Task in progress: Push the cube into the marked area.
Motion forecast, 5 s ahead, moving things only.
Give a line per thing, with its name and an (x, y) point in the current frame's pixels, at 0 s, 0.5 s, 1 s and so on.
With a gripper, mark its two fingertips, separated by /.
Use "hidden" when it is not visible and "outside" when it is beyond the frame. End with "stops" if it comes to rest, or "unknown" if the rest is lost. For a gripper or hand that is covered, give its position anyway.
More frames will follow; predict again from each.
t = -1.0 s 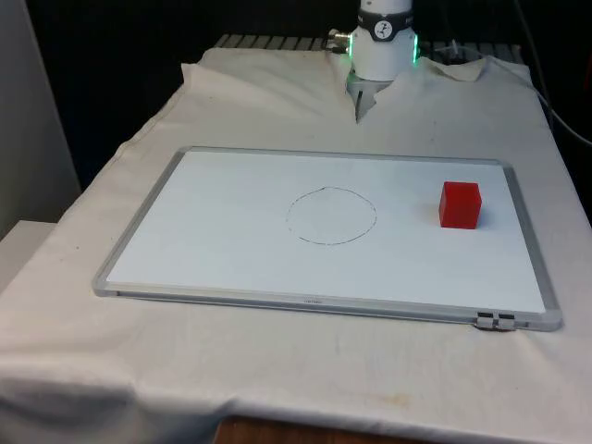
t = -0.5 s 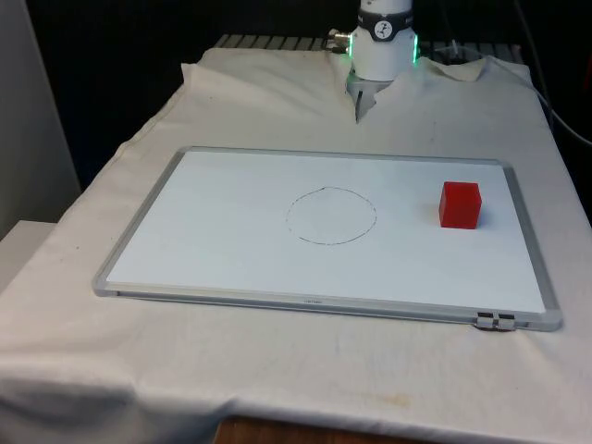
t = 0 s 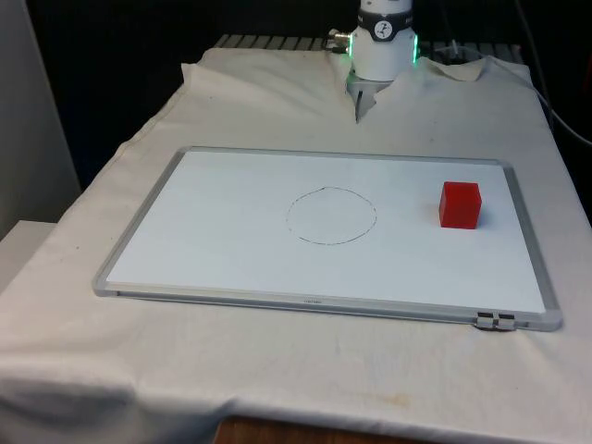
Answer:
red cube: (460, 204) (460, 204) (460, 204) (460, 204) (460, 204) (460, 204) (460, 204) (457, 204) (442, 204) (428, 204) (403, 202)
black gripper: outside outside (455, 55)/(461, 55) (499, 82)/(505, 83) (534, 115)/(540, 116) (549, 154)/(555, 155) (541, 189)/(547, 190) (513, 207)/(518, 208) (482, 209)/(488, 210) (452, 211)/(457, 212) (424, 209)/(429, 211)

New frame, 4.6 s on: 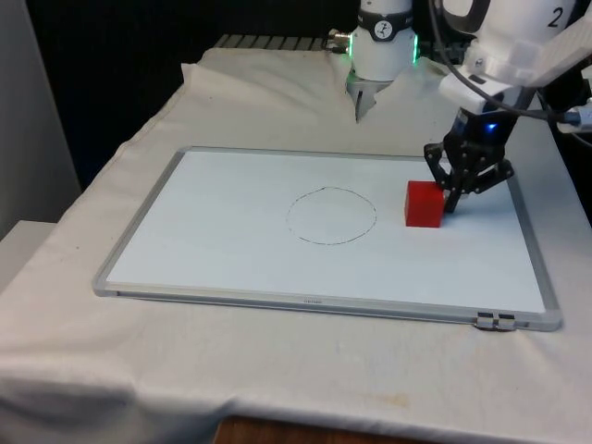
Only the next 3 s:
red cube: (425, 203) (398, 202) (371, 200) (349, 199) stops
black gripper: (446, 211)/(451, 213) (418, 208)/(424, 210) (390, 206)/(396, 208) (368, 203)/(373, 206) (366, 200)/(371, 203) (372, 194)/(377, 198) (378, 189)/(384, 193)

